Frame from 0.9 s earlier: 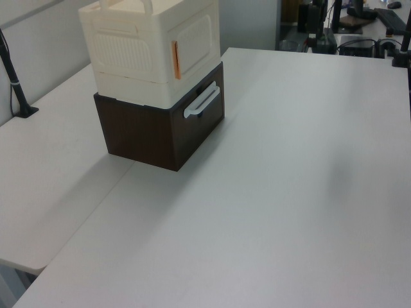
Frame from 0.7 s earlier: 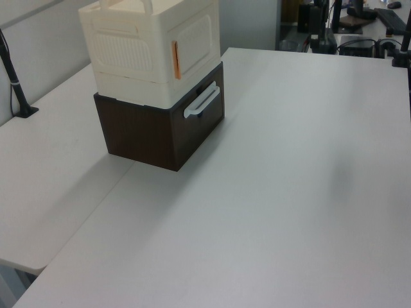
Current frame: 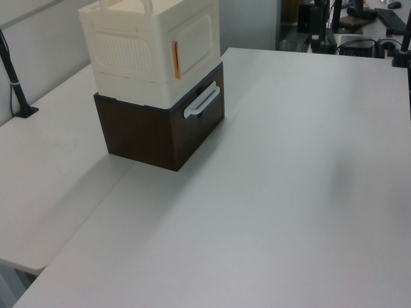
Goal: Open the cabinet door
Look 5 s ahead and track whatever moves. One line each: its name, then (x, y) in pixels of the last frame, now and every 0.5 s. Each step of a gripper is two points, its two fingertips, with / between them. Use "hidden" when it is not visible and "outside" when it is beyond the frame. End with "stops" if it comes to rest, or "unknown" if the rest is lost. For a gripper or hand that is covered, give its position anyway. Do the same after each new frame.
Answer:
gripper: (322, 37)/(316, 48) (322, 37)/(316, 48) (321, 38)/(316, 48) (316, 42)/(311, 53) (258, 37)/(251, 48) (209, 47)/(196, 57) (192, 49)/(177, 58) (184, 45)/(173, 53) (180, 50)/(173, 55) (178, 52)/(174, 54) (177, 51)/(175, 53)

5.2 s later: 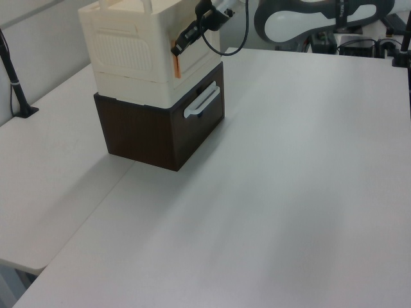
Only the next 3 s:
cream cabinet door with orange handle: (191, 43) (200, 45) (221, 44) (240, 41) (250, 37) (253, 35) (254, 35)
gripper: (177, 51)/(175, 53) (191, 52)/(189, 54) (235, 51)/(231, 56) (295, 30)/(289, 44) (333, 21)/(328, 34) (334, 26)/(328, 38) (327, 24)/(321, 35)

